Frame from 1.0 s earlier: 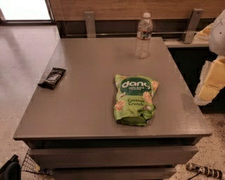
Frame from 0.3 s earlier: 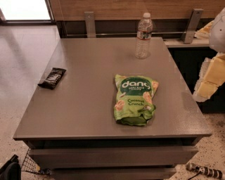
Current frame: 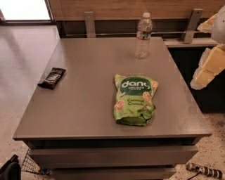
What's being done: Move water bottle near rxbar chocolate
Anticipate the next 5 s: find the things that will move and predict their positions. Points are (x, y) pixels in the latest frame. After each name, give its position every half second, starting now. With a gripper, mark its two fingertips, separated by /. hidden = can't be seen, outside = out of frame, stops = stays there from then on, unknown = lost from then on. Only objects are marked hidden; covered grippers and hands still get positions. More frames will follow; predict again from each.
robot gripper: (193, 86)/(198, 28) (178, 65)/(193, 16) (160, 49)/(183, 8) (151, 45)/(177, 11) (147, 44)/(175, 12) (140, 41)/(169, 16) (136, 39)/(163, 20) (135, 39)/(159, 24) (133, 38)/(150, 28) (135, 35)/(144, 29) (134, 34)/(142, 29)

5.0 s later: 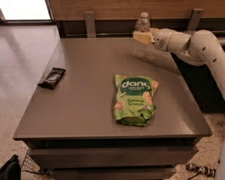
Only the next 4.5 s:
clear plastic water bottle: (141, 36) (139, 34) (134, 31) (125, 33) (108, 43) (91, 52) (75, 61) (65, 64) (62, 65) (61, 64)
robot gripper: (134, 34)/(142, 29) (132, 32)/(140, 27) (126, 30)/(135, 24) (116, 32)/(125, 25) (98, 43)/(108, 34) (80, 53)/(90, 43) (64, 62)/(73, 51) (54, 66)/(63, 54) (51, 66)/(60, 54) (50, 66)/(60, 54)

